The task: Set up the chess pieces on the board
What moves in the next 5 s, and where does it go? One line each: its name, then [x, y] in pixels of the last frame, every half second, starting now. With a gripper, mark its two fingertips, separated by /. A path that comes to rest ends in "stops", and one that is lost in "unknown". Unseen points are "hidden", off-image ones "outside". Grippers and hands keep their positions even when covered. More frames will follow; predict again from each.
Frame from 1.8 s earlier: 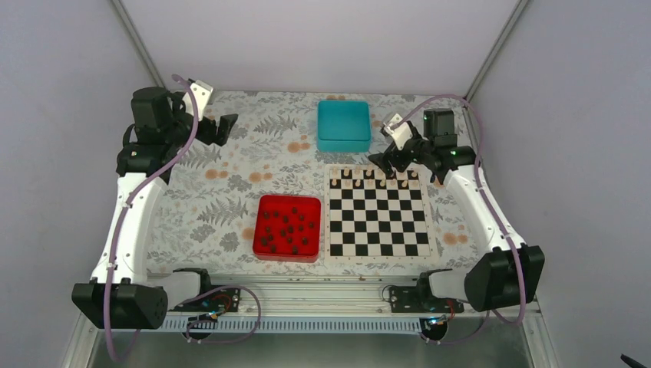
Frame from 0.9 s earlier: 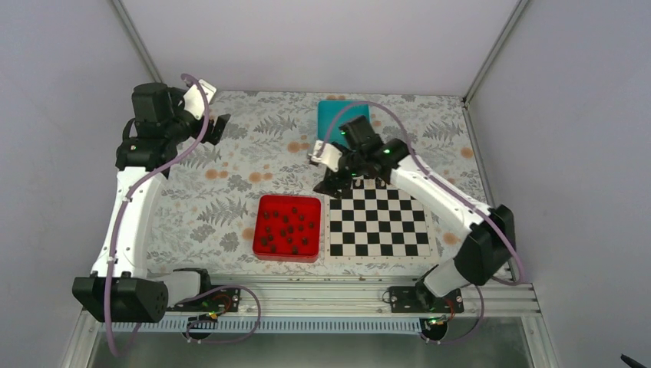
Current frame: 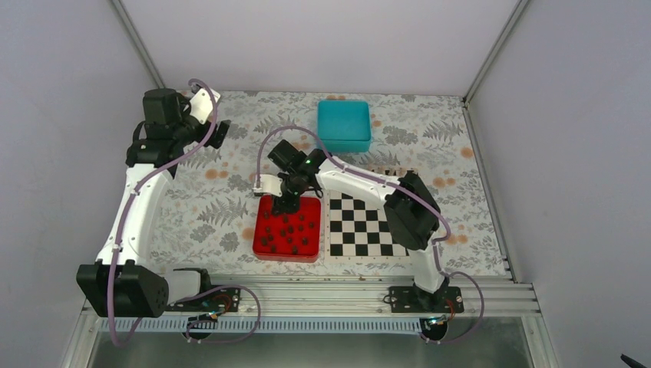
robot's left gripper: [197, 102]/[229, 122] [198, 104]/[230, 124] [198, 108]/[229, 127] [197, 108]/[228, 127] [197, 109]/[228, 129] [198, 110]/[229, 130] [200, 110]/[230, 130] [203, 113]/[233, 132] stops
robot's right gripper: [273, 214]/[273, 200] [269, 220]/[269, 208] [262, 219]/[263, 207] [262, 219]/[263, 207] [263, 219]/[264, 213] [266, 208]/[266, 204] [326, 191]/[327, 187] [348, 231]/[349, 227] [349, 241]/[349, 238] [347, 251]/[347, 247] [345, 250]/[345, 246]

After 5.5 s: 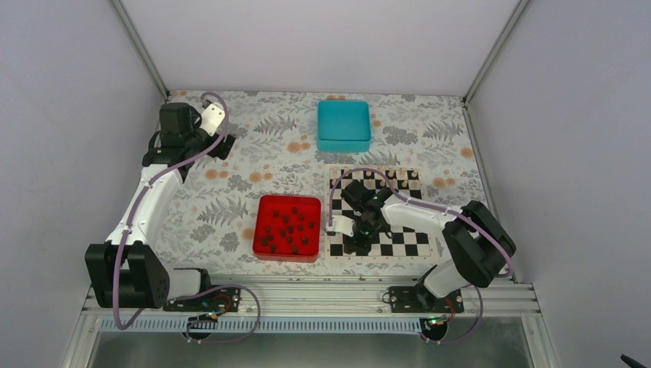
robot's right gripper: [346, 251]/[347, 247] [348, 248]/[349, 239] [319, 218]/[321, 204] [292, 217]/[292, 205] [286, 217]/[286, 206] [283, 220]/[283, 211] [283, 218]/[283, 215] [298, 210]/[298, 206] [331, 243]/[331, 239] [333, 248]/[333, 245] [332, 250]/[332, 247]

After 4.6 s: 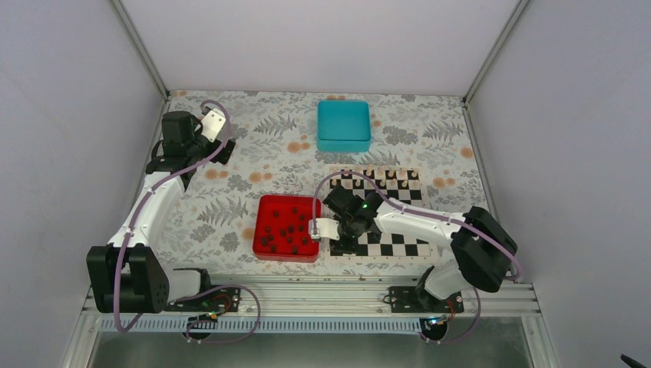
robot's right gripper: [332, 248]/[331, 244] [332, 251]/[332, 247] [332, 252]/[332, 248] [318, 234]/[318, 220] [294, 221]/[294, 208] [288, 230]/[287, 220] [290, 231]/[290, 227] [291, 221]/[290, 218] [338, 210]/[339, 207] [362, 245]/[363, 242] [362, 249]/[362, 246]

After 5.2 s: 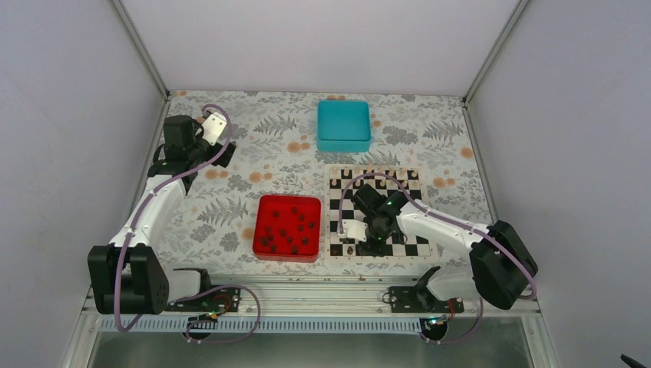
robot's right gripper: [362, 251]/[362, 248] [361, 250]/[361, 247] [362, 250]/[362, 247] [362, 250]/[362, 247] [362, 248]/[363, 238] [328, 211]/[329, 195] [292, 224]/[291, 209] [283, 234]/[281, 220] [280, 231]/[279, 226] [281, 221]/[281, 219] [359, 195]/[360, 192]

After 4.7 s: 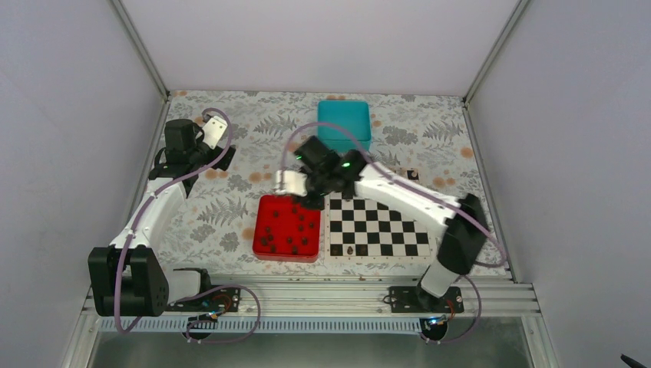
robot's right gripper: [294, 199]/[294, 197] [382, 207]/[383, 205] [392, 240]/[392, 238] [395, 246]/[396, 243] [397, 246]/[397, 243] [398, 249]/[398, 246] [397, 249]/[397, 245] [395, 243]/[397, 233] [345, 196]/[346, 180] [278, 225]/[275, 209] [263, 245]/[259, 232]

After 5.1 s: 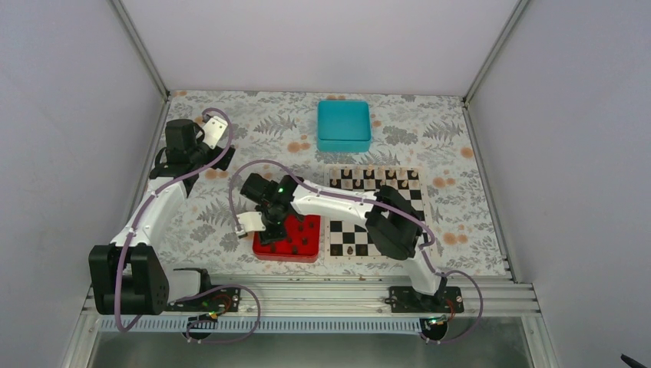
dark chess piece: [264, 242] [264, 242] [264, 242] [264, 242] hidden hidden hidden hidden hidden [375, 250] [375, 250]
robot's right gripper: [262, 245]/[259, 233] [262, 245]/[260, 234] [263, 245]/[261, 237] [262, 242]/[261, 239] [292, 205]/[292, 201] [365, 226]/[365, 222] [378, 244]/[379, 240] [377, 250]/[377, 246] [373, 248]/[373, 244] stops

